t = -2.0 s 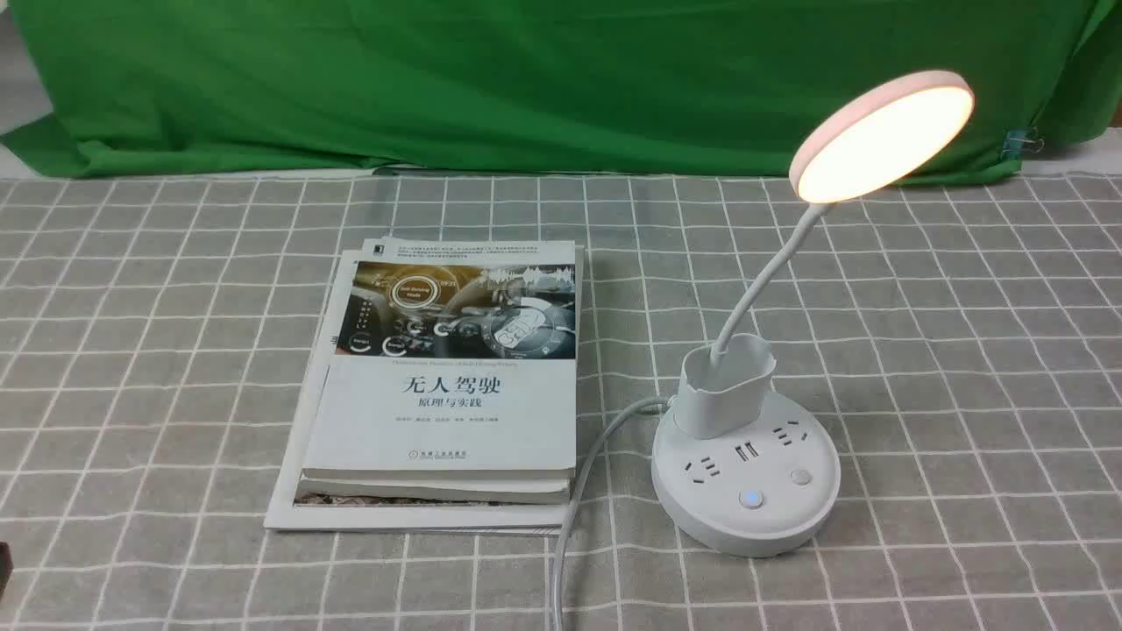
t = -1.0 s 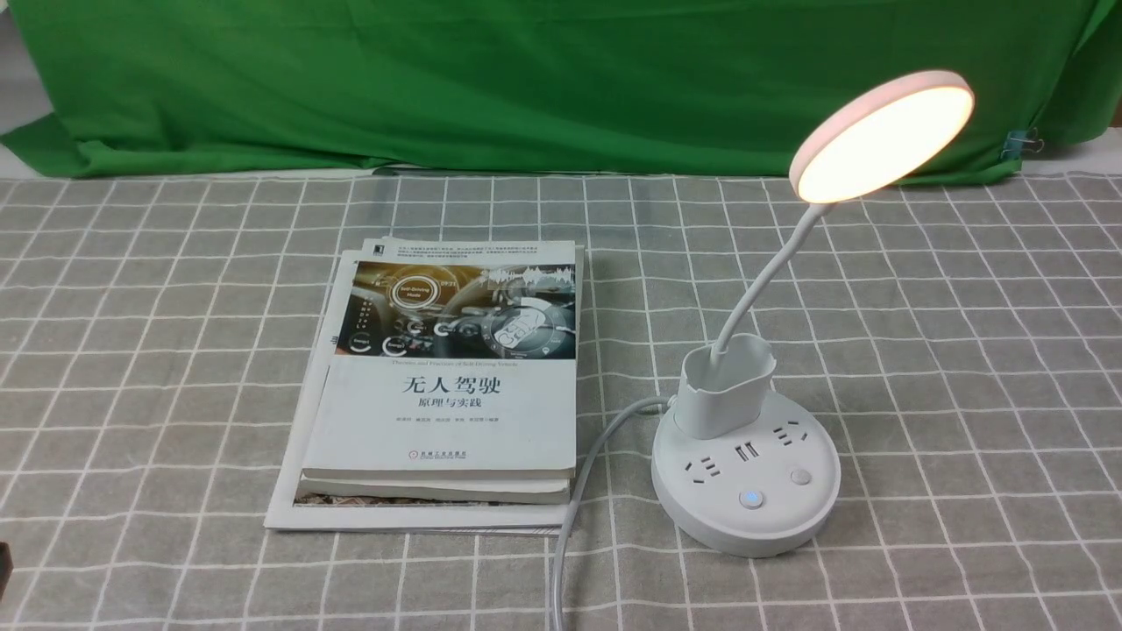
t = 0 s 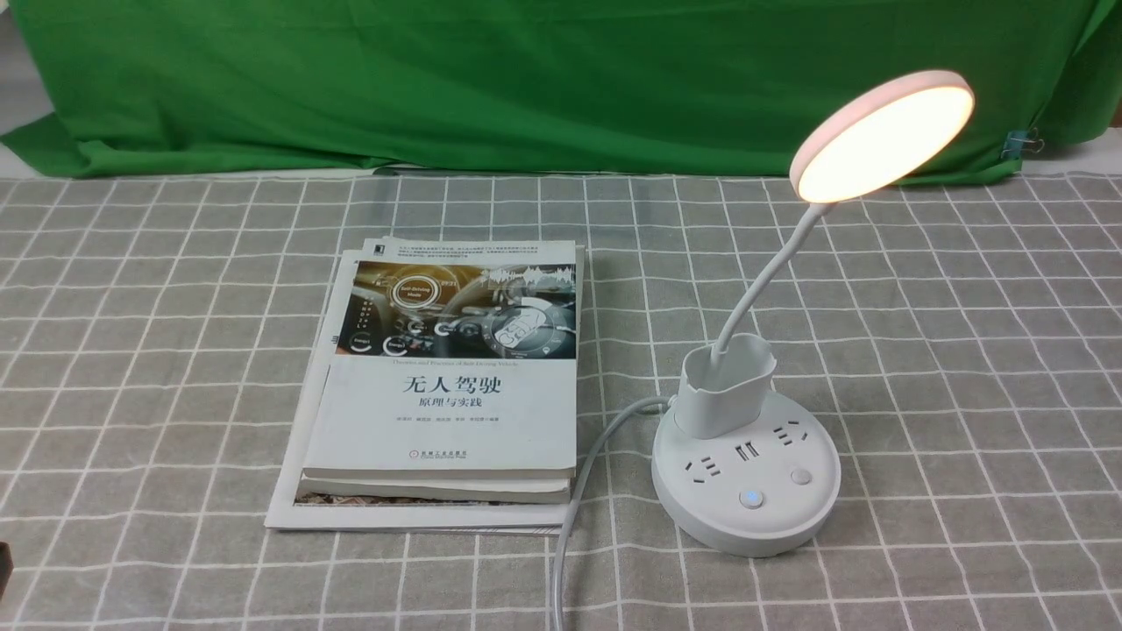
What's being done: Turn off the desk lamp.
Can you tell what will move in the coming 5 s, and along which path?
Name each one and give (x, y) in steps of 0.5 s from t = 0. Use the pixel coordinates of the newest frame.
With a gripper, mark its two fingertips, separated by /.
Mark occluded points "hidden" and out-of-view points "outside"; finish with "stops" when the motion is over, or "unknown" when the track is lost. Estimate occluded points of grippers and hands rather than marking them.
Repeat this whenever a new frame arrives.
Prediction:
robot's right gripper: outside (1120, 444)/outside (1047, 491)/(1071, 494) (969, 528)/(990, 527) (965, 516)/(985, 514) (963, 509)/(984, 507) (952, 499)/(972, 497) (850, 476)/(863, 473) (843, 468)/(856, 465) (835, 472)/(848, 468) (807, 459)/(817, 455)

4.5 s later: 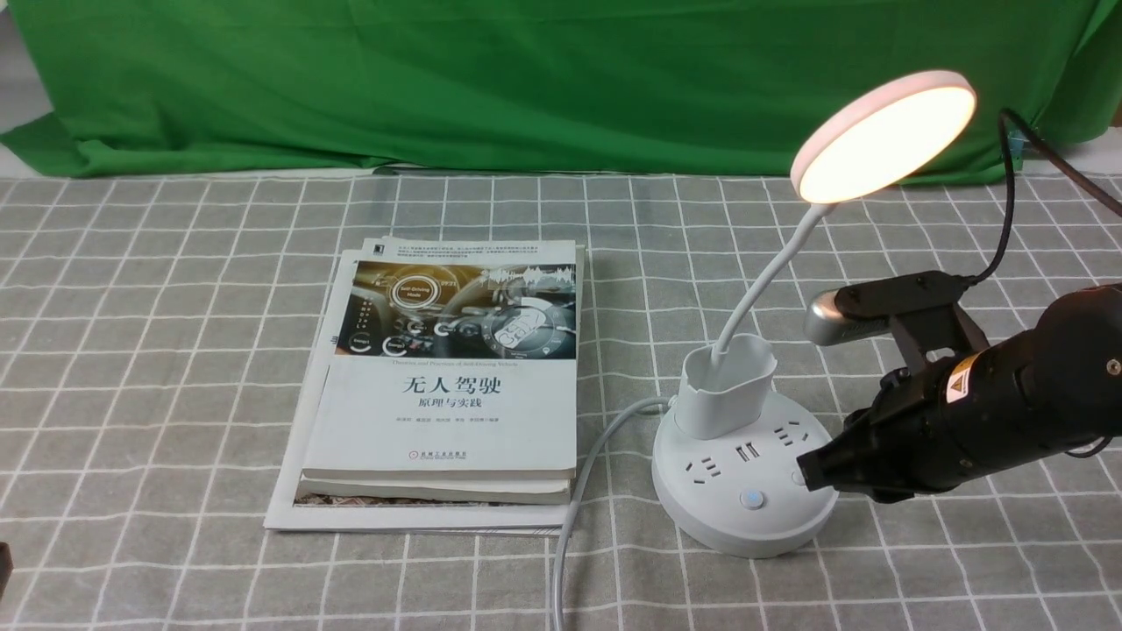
robot's right gripper: (835, 472)/(848, 468) (807, 459)/(817, 455) (799, 474)/(803, 472) (800, 472)/(803, 470) (798, 471)/(802, 469) (800, 487)/(805, 485) (796, 484)/(801, 482) (819, 473)/(824, 471) (797, 452)/(801, 450) (802, 464)/(806, 463) (797, 445)/(801, 443)

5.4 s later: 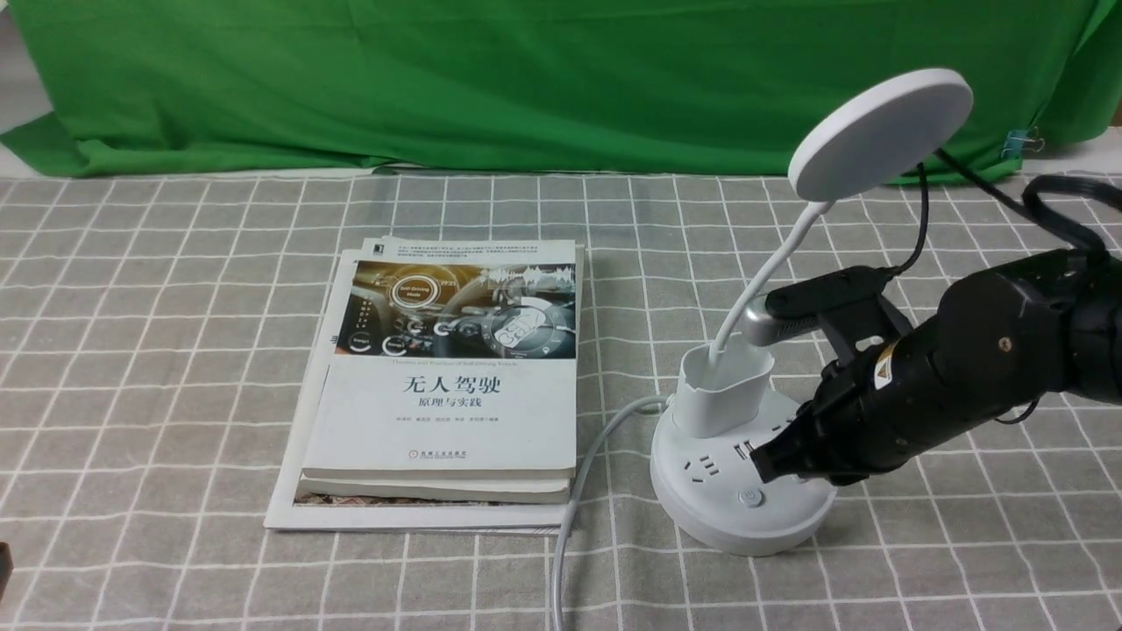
robot's right gripper: (800, 460)/(804, 458) (930, 385)/(935, 384) (1046, 463)/(1051, 461) (1059, 446)/(1066, 445) (1063, 482)/(1070, 480) outside outside outside outside stops

